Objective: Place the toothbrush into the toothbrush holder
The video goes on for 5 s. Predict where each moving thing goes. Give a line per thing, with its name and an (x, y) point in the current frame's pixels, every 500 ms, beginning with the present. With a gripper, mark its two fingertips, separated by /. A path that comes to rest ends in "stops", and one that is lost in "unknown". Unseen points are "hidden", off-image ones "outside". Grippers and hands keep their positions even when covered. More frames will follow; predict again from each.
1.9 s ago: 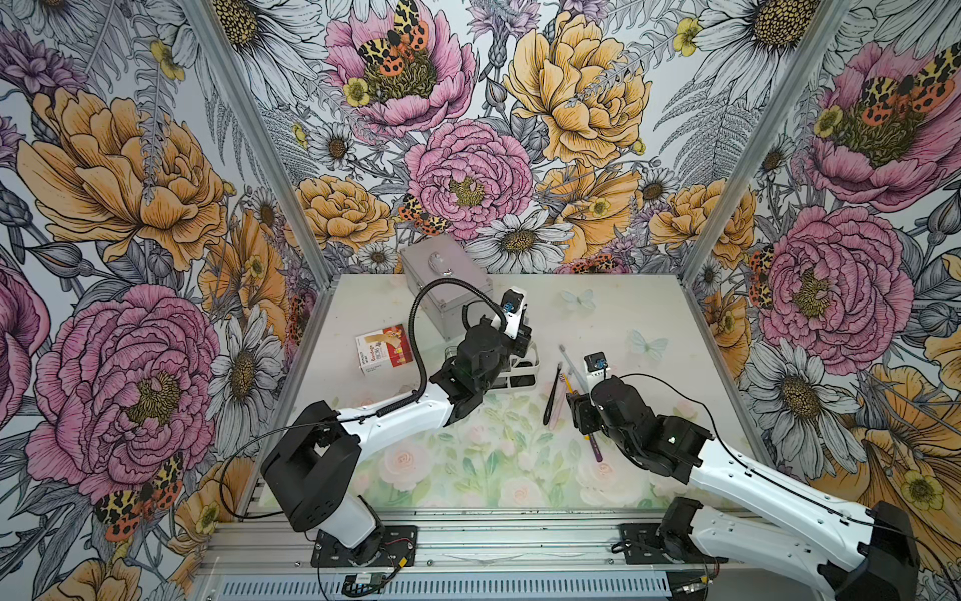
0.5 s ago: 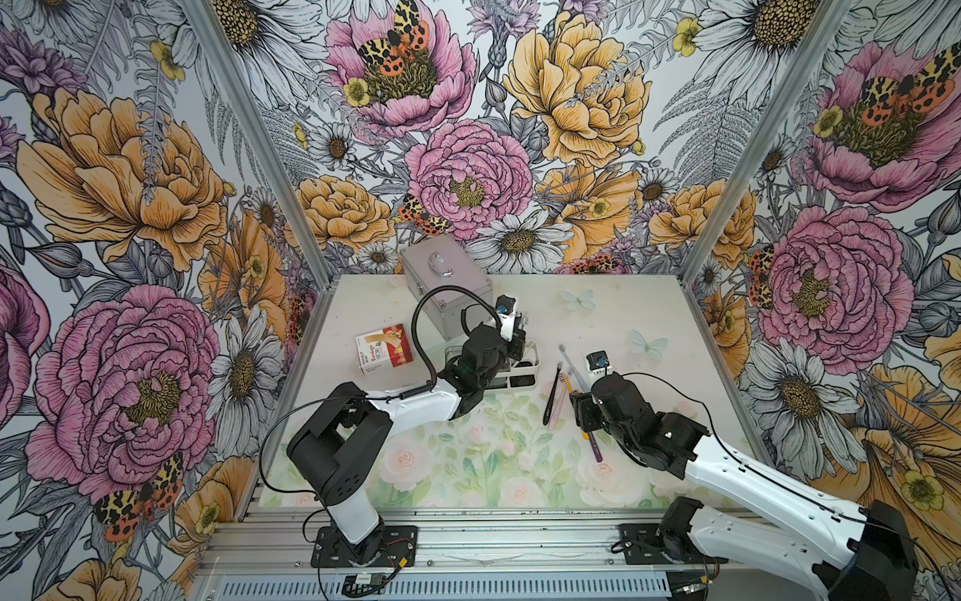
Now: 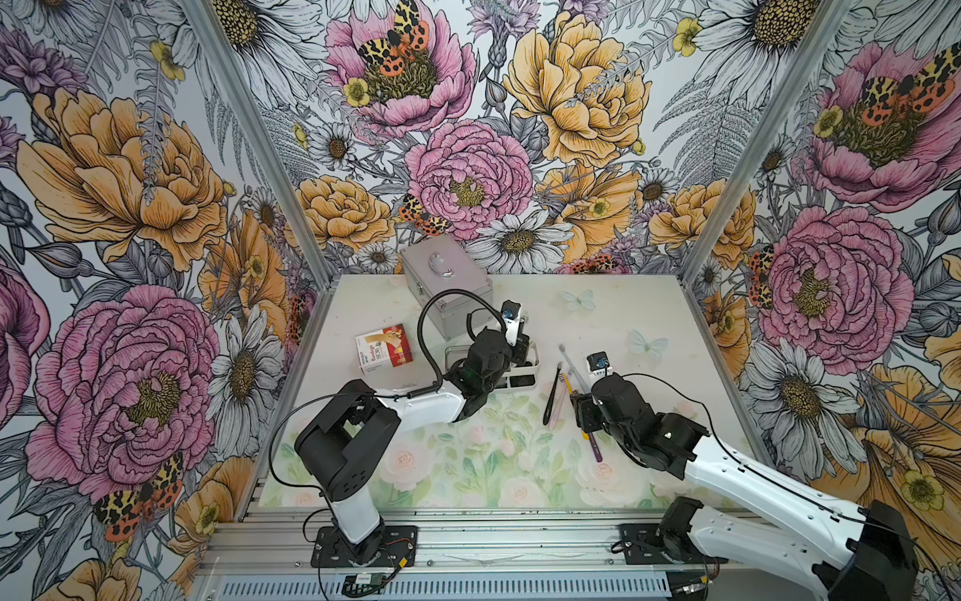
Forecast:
robot's left gripper: (521, 320)/(523, 321) (521, 321)/(531, 325) (522, 326)/(538, 334) (514, 321)/(537, 330) (516, 339)/(539, 346) (517, 343)/(540, 349) (517, 346)/(540, 352) (519, 351)/(542, 358) stops
robot's right gripper: (572, 397)/(596, 391) (572, 397)/(597, 391) (573, 401)/(599, 395) (575, 408)/(595, 404) (570, 413)/(584, 410) (570, 384)/(583, 382) (576, 378)/(584, 378) (577, 384)/(585, 384) stops

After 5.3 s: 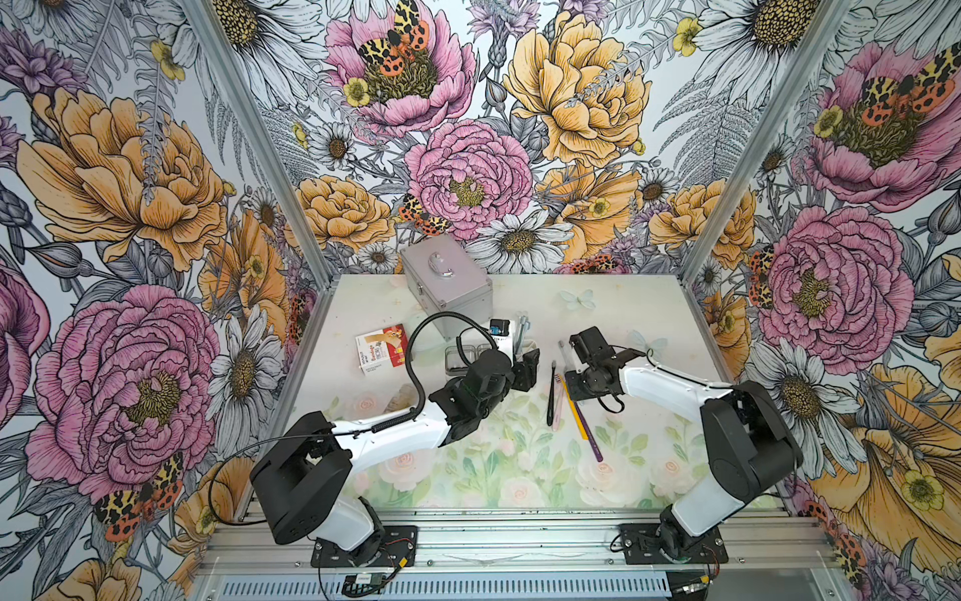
light blue toothbrush: (571, 370) (571, 379) (572, 389) (572, 390) (572, 391) (572, 391) (573, 371) (572, 362) stops
robot's left gripper: (514, 349)/(538, 352) (534, 348)/(558, 352) (536, 349)/(560, 352) (530, 350)/(555, 354) (528, 351)/(553, 355) (527, 353)/(552, 356) (527, 353)/(552, 357) (542, 350)/(567, 354) (553, 345)/(578, 348) (565, 347)/(574, 348) (576, 345)/(577, 345)
robot's right gripper: (575, 389)/(579, 388) (576, 382)/(577, 381) (575, 383)/(581, 382) (566, 376)/(573, 375) (566, 382)/(573, 380) (567, 382)/(569, 382) (570, 375)/(572, 375) stops

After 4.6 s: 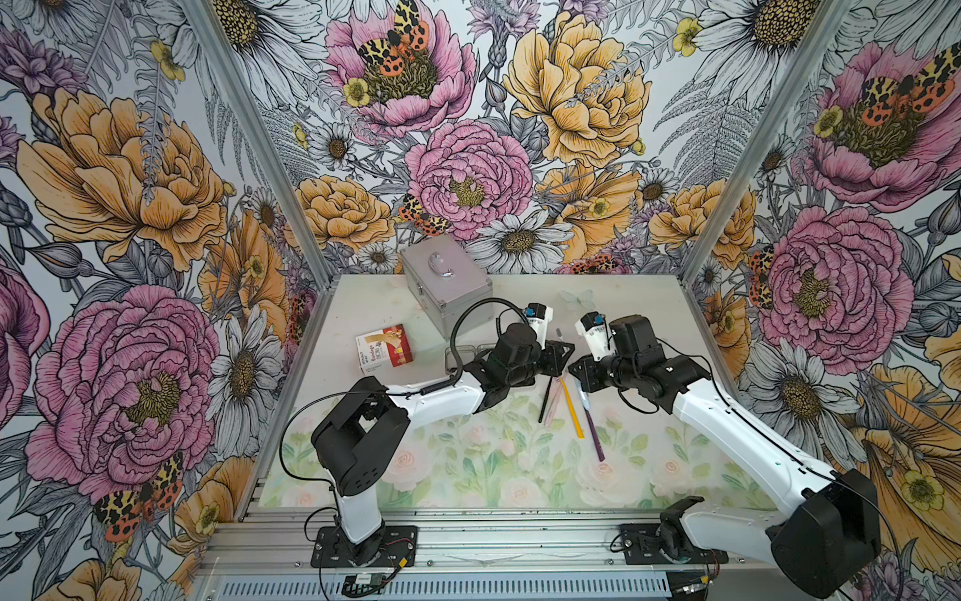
light blue toothbrush: (572, 365) (566, 363) (557, 358) (551, 350) hidden hidden hidden hidden (520, 338) stops
robot's left gripper: (567, 347)/(573, 347) (576, 345)/(577, 345) (560, 338)/(561, 338) (560, 335)/(561, 336) (548, 319)/(549, 320) (526, 307)/(528, 307) (517, 309)/(518, 309) (518, 313)/(520, 313) (521, 323)/(522, 324) (521, 329)/(522, 329) (523, 339)/(524, 339)
robot's right gripper: (570, 369)/(573, 368) (571, 369)/(573, 368) (573, 373)/(585, 370) (583, 376)/(599, 371) (586, 379)/(602, 374) (588, 380)/(604, 377) stops

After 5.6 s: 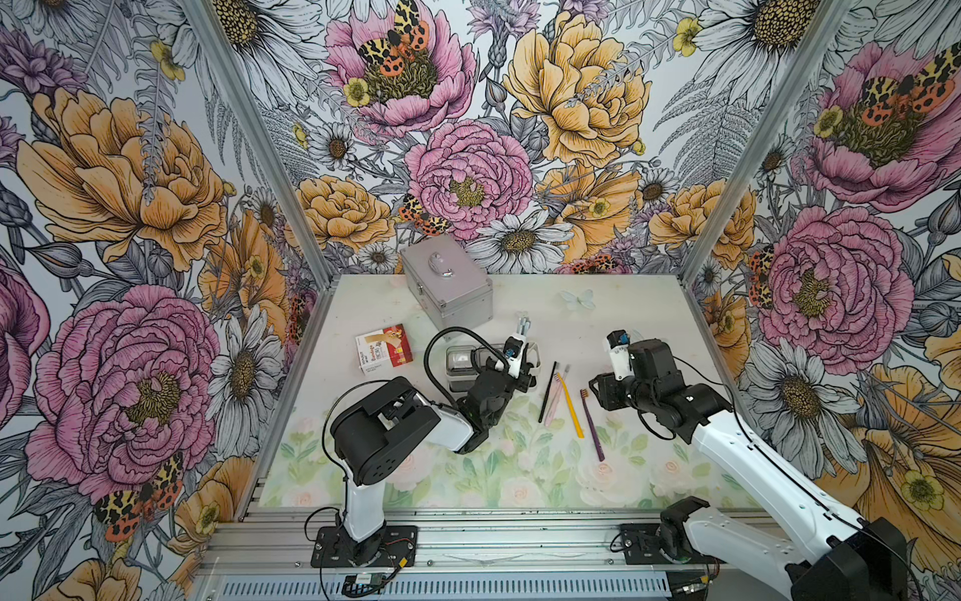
yellow toothbrush: (571, 406) (571, 406) (571, 406) (571, 406) (571, 406) (571, 406) (571, 404) (574, 390) (577, 379) stops
robot's left gripper: (522, 343)/(529, 346) (520, 336)/(543, 347) (534, 323)/(560, 338) (513, 325)/(541, 336) (507, 337)/(534, 346) (508, 337)/(534, 346) (509, 342)/(535, 351) (523, 340)/(548, 351) (549, 341)/(572, 352) (562, 344)/(583, 354) (576, 348)/(582, 351)
robot's right gripper: (590, 384)/(607, 381) (590, 386)/(607, 382) (584, 394)/(597, 392) (567, 400)/(578, 397) (566, 406)/(576, 403) (568, 407)/(572, 406) (570, 406)/(573, 405) (572, 383)/(575, 382) stops

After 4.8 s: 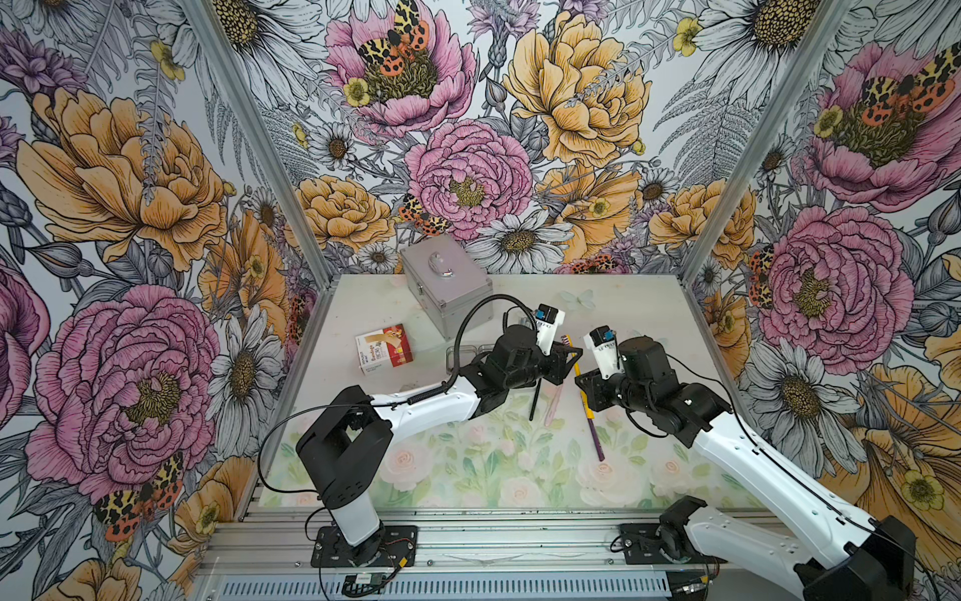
yellow toothbrush: (580, 376) (580, 376) (568, 353) (557, 334) hidden hidden hidden hidden hidden hidden hidden
robot's left gripper: (572, 348)/(582, 352) (585, 350)/(587, 351) (576, 338)/(578, 339) (566, 308)/(568, 310) (557, 312)/(559, 313) (549, 307)/(551, 308) stops
robot's right gripper: (576, 380)/(579, 379) (577, 381)/(580, 380) (579, 381)/(597, 375) stops

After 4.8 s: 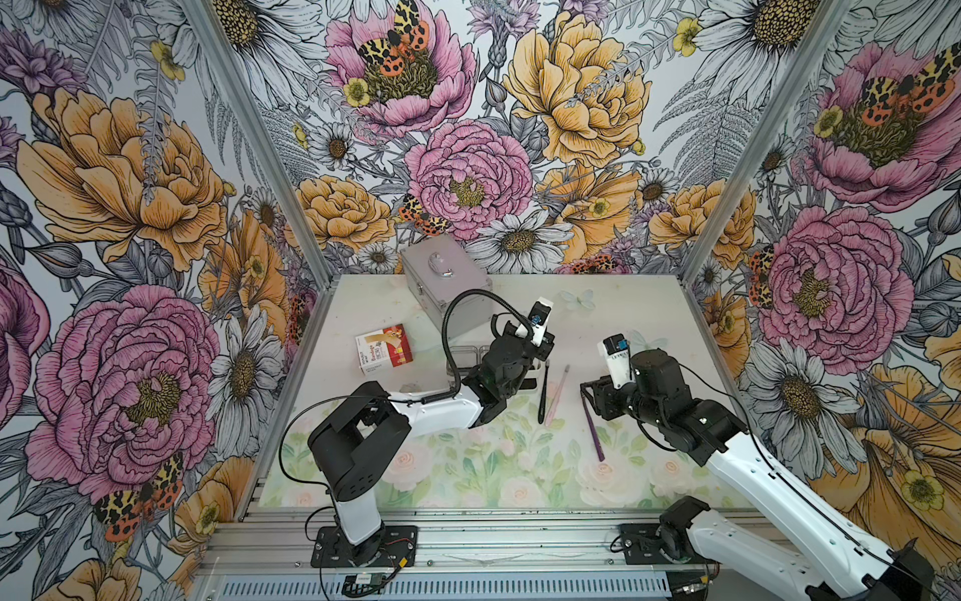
robot's left gripper: (545, 308)/(547, 309) (544, 313)/(547, 314) (543, 319)/(546, 320) (542, 322)/(544, 323) (542, 321)/(544, 322) (544, 323)/(555, 328) (545, 323)/(562, 332) (548, 319)/(569, 331) (540, 341)/(564, 357) (538, 349)/(563, 365) (538, 353)/(563, 368)
robot's right gripper: (581, 387)/(600, 381) (581, 389)/(600, 382) (581, 389)/(600, 383) (581, 389)/(600, 383) (582, 389)/(601, 383) (584, 387)/(603, 382) (585, 387)/(605, 382) (582, 395)/(602, 391) (576, 396)/(594, 394) (585, 416)/(599, 415) (588, 425)/(597, 425)

